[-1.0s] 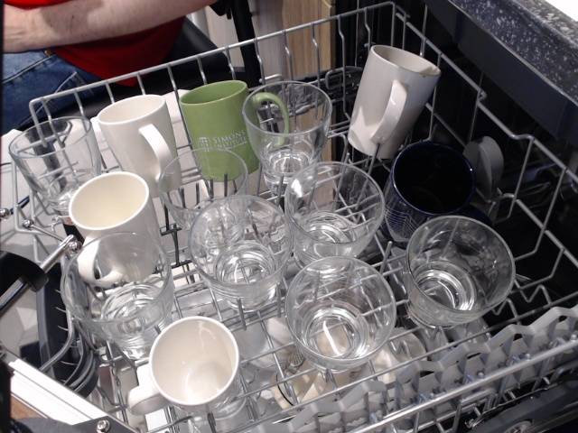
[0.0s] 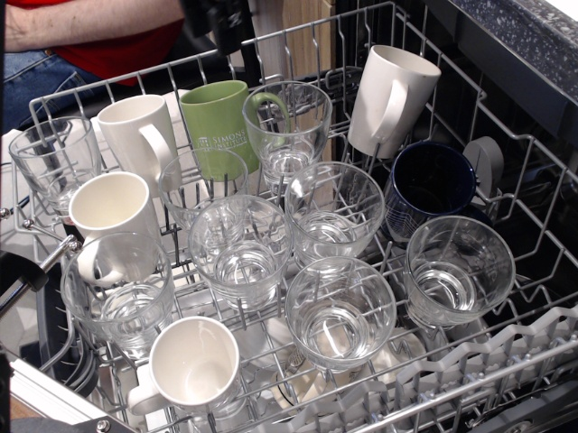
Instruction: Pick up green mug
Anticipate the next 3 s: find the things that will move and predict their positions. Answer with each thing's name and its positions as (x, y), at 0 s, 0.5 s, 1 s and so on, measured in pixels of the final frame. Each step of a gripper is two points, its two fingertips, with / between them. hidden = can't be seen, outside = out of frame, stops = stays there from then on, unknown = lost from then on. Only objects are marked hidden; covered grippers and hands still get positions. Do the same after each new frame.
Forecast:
green mug: (223, 130) (223, 130) (223, 130) (223, 130) (225, 134) (212, 135) (209, 126)
black robot gripper: (229, 52)/(202, 54) (224, 76)/(204, 77) (222, 105)/(206, 101) (224, 138)/(211, 128) (226, 140)/(218, 133) (224, 138)/(218, 132) (226, 126)/(219, 121)

